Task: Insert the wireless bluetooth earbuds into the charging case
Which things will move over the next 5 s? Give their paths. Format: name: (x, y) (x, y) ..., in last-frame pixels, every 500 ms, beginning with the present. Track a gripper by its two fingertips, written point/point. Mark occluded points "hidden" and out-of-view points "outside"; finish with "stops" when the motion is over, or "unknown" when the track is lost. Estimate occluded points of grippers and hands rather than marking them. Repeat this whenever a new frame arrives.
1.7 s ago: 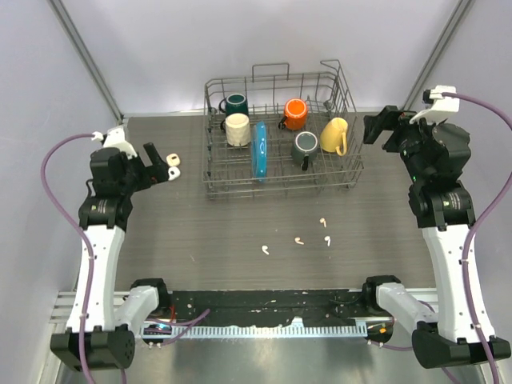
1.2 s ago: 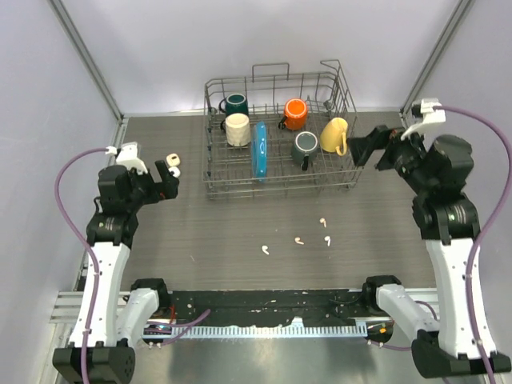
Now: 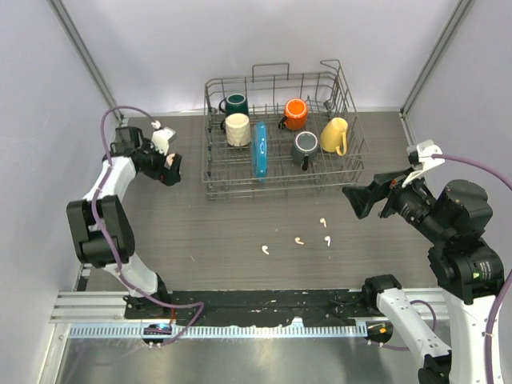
white charging case: hidden hidden (172, 173) (172, 173) (172, 173) (172, 173) (172, 174) hidden hidden (174, 186) (179, 190)
robot's left gripper: (161, 168)/(181, 179) (161, 175)/(179, 186) (160, 159)/(178, 170) (165, 170)/(182, 180) (170, 171)/(186, 181) (170, 171)/(184, 180) (169, 174)/(181, 181) (170, 179)/(179, 182) (169, 176)/(180, 180) (168, 189)/(181, 191) (174, 192)/(186, 196)
robot's right gripper: (345, 186)/(374, 174) (345, 187)/(375, 176) (342, 187)/(371, 177) (340, 186)/(369, 177) (341, 185)/(370, 177) (342, 187)/(371, 178) (342, 187)/(371, 178) (342, 187)/(372, 179) (342, 184)/(371, 179) (336, 178)/(361, 179) (330, 171)/(351, 177)

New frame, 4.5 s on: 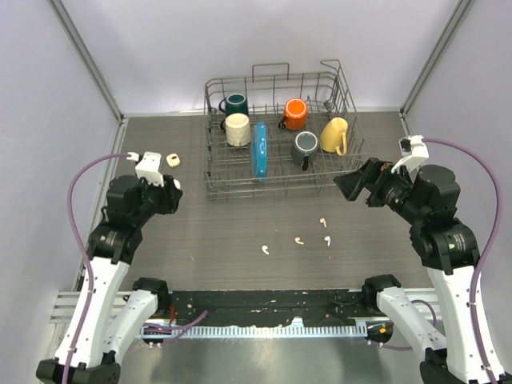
white charging case: (174, 186) (179, 190) (190, 189) (221, 198) (257, 206) hidden hidden hidden hidden hidden (282, 203)
robot's left gripper: (168, 189)/(181, 191) (175, 192)/(187, 196) (190, 189)/(201, 196) (212, 191)/(221, 200) (260, 206)/(267, 219) (267, 201)/(273, 215) (273, 204)/(279, 218) (275, 205)/(281, 220) (275, 205)/(281, 219) (274, 205)/(280, 220) (266, 193)/(283, 224)
robot's right gripper: (336, 178)/(360, 180) (329, 171)/(350, 177) (333, 164)/(356, 171) (329, 168)/(351, 173) (319, 182)/(332, 187) (296, 195)/(309, 199) (283, 199)/(296, 200) (275, 206)/(285, 206) (273, 205)/(281, 205) (273, 206)/(279, 206) (276, 201)/(282, 201)

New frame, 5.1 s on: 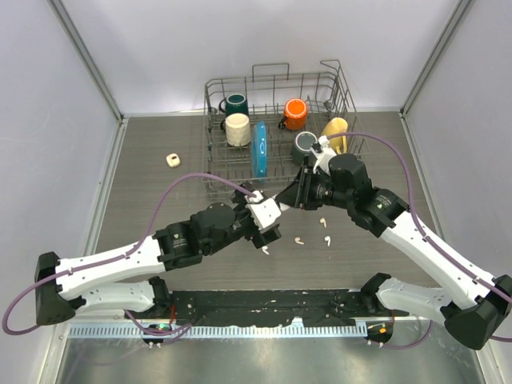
white charging case: (282, 203) (287, 189) (287, 190) (287, 190) (287, 190) (288, 190) (287, 192) (269, 190) (264, 189) (268, 191) (270, 192)
robot's left gripper: (261, 193)/(279, 224) (230, 179)/(255, 198) (268, 192)/(280, 204) (278, 190)/(284, 199) (283, 189)/(288, 195) (287, 191)/(289, 193) (287, 191)/(289, 193) (262, 186)/(267, 192) (260, 188)/(265, 194) (265, 188)/(269, 194) (267, 190)/(272, 196)
robot's right gripper: (278, 198)/(284, 198) (289, 183)/(293, 184) (289, 183)/(292, 183) (288, 186)/(290, 185) (288, 187)/(290, 186) (288, 187)/(290, 186) (287, 187)/(291, 186) (287, 178)/(295, 184) (283, 176)/(286, 189) (273, 182)/(274, 196) (271, 185)/(270, 197)

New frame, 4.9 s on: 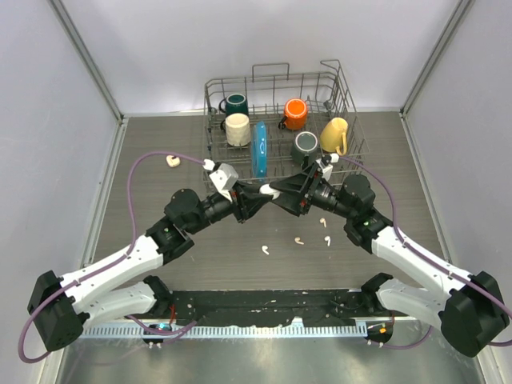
white charging case: (270, 192) (270, 193) (271, 193) (272, 192) (272, 192) (271, 193) (272, 193) (271, 193) (263, 200) (248, 204) (257, 211)
robot's left gripper: (267, 190)/(271, 196) (268, 191)/(273, 197) (269, 189)/(279, 203) (272, 190)/(281, 202) (275, 190)/(280, 197) (275, 190)/(281, 199) (276, 191)/(282, 199) (277, 190)/(281, 196) (268, 196)/(272, 202) (252, 199)/(257, 207) (264, 209)/(267, 217)
robot's right gripper: (271, 185)/(270, 197) (270, 186)/(269, 197) (272, 185)/(270, 196) (273, 184)/(270, 195) (273, 184)/(270, 195) (273, 185)/(270, 196) (273, 186)/(270, 197) (273, 186)/(270, 197) (274, 189)/(273, 203) (275, 198)/(285, 196) (265, 213)/(275, 209)

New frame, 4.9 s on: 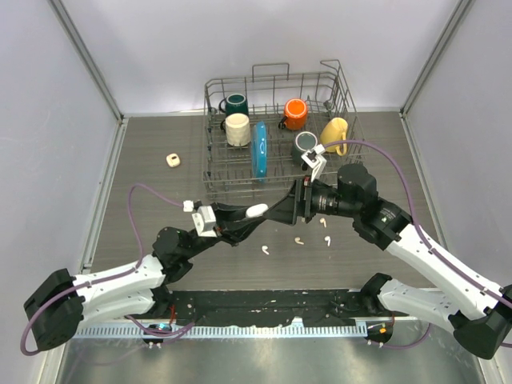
white charging case: (257, 211) (260, 212) (263, 211) (262, 209) (261, 208) (259, 207) (256, 204) (246, 205) (244, 207) stops
robot's left gripper: (262, 207)/(266, 215) (267, 209)/(270, 217) (269, 207)/(273, 215) (269, 206)/(272, 214) (269, 209)/(272, 216) (265, 206)/(268, 214) (262, 202)/(265, 210) (251, 204)/(256, 211) (250, 206)/(254, 214) stops
robot's right gripper: (265, 214)/(276, 209) (265, 212)/(276, 207) (266, 213)/(277, 208) (265, 211)/(276, 207) (262, 200)/(271, 200) (261, 197)/(272, 199) (263, 201)/(271, 205) (303, 193)/(316, 199) (323, 216)/(341, 221) (321, 221)/(344, 225) (324, 230)/(337, 233)

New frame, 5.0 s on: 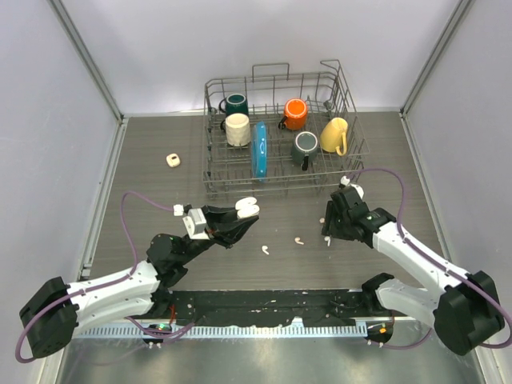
robot's right gripper: (324, 231)/(337, 233) (323, 233)/(335, 235) (321, 236)/(335, 239) (317, 238)/(332, 242) (315, 238)/(329, 242) (321, 232)/(335, 235) (323, 233)/(334, 236) stops

